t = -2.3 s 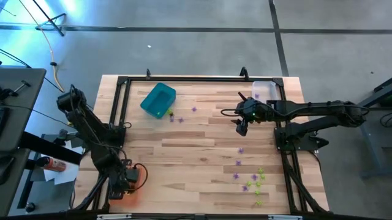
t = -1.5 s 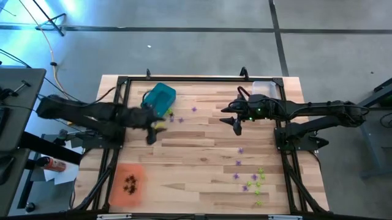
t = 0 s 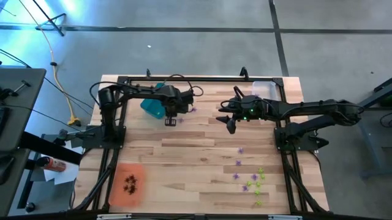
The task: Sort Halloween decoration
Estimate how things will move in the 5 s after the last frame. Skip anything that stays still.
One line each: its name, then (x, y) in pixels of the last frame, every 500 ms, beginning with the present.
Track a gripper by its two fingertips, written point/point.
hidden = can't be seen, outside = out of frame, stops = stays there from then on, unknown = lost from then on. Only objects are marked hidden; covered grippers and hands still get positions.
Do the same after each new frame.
robot's left gripper: (172, 114)/(172, 114) (174, 114)/(174, 114) (172, 115)/(172, 115) (176, 115)/(176, 115) (175, 112)/(175, 112) (170, 117)/(170, 119) (174, 109)/(174, 111) (174, 96)/(174, 96) (172, 101)/(172, 101) (168, 121)/(167, 122) (166, 118)/(165, 122)

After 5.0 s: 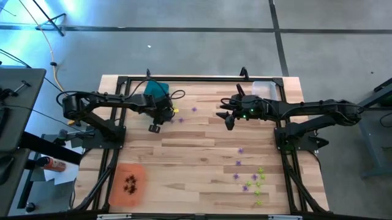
black toy spider: hidden hidden hidden (171, 121) (176, 110) (174, 118) (160, 139) (144, 162) (138, 176) stops
robot's left gripper: (166, 118)/(165, 122) (167, 118)/(166, 123) (166, 122)/(165, 124) (168, 130)/(168, 130) (176, 113)/(176, 114) (176, 112)/(176, 112) (130, 176)/(130, 176) (127, 185)/(127, 185) (129, 179)/(129, 184) (167, 126)/(169, 132) (189, 104)/(191, 111)
robot's right gripper: (216, 114)/(220, 107) (217, 114)/(220, 107) (217, 114)/(220, 108) (217, 114)/(220, 108) (212, 114)/(214, 107) (211, 114)/(212, 106) (212, 117)/(214, 109) (213, 118)/(215, 110) (214, 119)/(216, 111) (212, 119)/(213, 111) (212, 120)/(212, 112)

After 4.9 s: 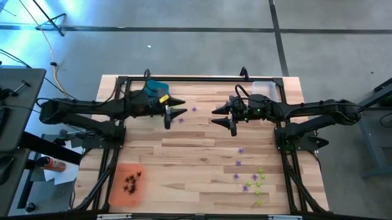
purple toy spider: (241, 150) (241, 150) (241, 150) hidden hidden hidden hidden hidden (228, 111) (230, 99) hidden
robot's right gripper: (212, 120)/(212, 113) (214, 128)/(214, 122) (253, 167)/(257, 161) (245, 162)/(251, 160) (237, 155)/(245, 155) (238, 151)/(246, 149) (240, 152)/(245, 150) (239, 143)/(239, 143) (227, 111)/(227, 111) (229, 100)/(229, 100) (258, 100)/(258, 100)

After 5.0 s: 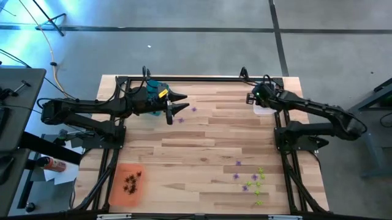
purple toy spider: (181, 120) (181, 120) (181, 120) (181, 120) (181, 120) hidden hidden hidden hidden hidden (198, 99)
robot's left gripper: (188, 97)/(189, 104) (188, 97)/(189, 104) (187, 96)/(189, 104) (187, 96)/(189, 104) (183, 98)/(186, 104) (183, 112)/(184, 116) (182, 119)/(180, 123) (184, 118)/(182, 124) (183, 119)/(182, 125) (184, 117)/(184, 117) (198, 95)/(198, 95)
robot's right gripper: (258, 100)/(258, 100) (259, 104)/(261, 104) (255, 89)/(262, 91) (229, 92)/(230, 87) (223, 94)/(225, 87) (223, 92)/(225, 85) (223, 93)/(225, 87) (223, 94)/(225, 88) (224, 93)/(226, 88) (223, 97)/(225, 91) (219, 102)/(220, 95)

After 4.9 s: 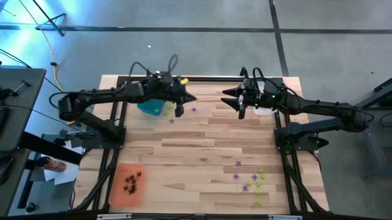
purple toy spider: (196, 100) (203, 99) (205, 102) (205, 101) (206, 101) (208, 101) hidden hidden (261, 99) hidden hidden
robot's left gripper: (196, 99)/(196, 99) (203, 101)/(203, 101) (204, 101)/(204, 101) (204, 101)/(204, 101) (204, 101)/(204, 101) (180, 86)/(182, 91) (175, 97)/(177, 101) (175, 90)/(177, 94) stops
robot's right gripper: (221, 99)/(222, 93) (208, 105)/(210, 96) (205, 108)/(206, 100) (203, 106)/(204, 99) (204, 103)/(204, 102) (224, 103)/(224, 102) (266, 99)/(266, 99) (264, 100)/(264, 100) (261, 96)/(266, 98) (245, 84)/(248, 83) (239, 94)/(241, 91)

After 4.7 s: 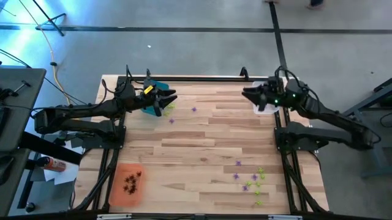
purple toy spider: (238, 163) (238, 163) (238, 163) hidden hidden hidden hidden (225, 124) (217, 117) (207, 109) (197, 101)
robot's left gripper: (176, 92)/(177, 96) (176, 92)/(177, 96) (176, 92)/(177, 96) (176, 93)/(177, 97) (177, 95)/(178, 99) (177, 95)/(178, 99) (177, 94)/(178, 99) (176, 93)/(177, 97) (182, 99)/(182, 105) (197, 97)/(199, 106) (197, 99)/(199, 109)
robot's right gripper: (242, 93)/(243, 90) (232, 113)/(234, 111) (237, 160)/(242, 158) (237, 163)/(244, 161) (238, 163)/(242, 161) (239, 159)/(240, 158) (237, 141)/(237, 141) (230, 124)/(230, 124) (207, 107)/(207, 107) (196, 99)/(196, 99) (197, 97)/(197, 97)

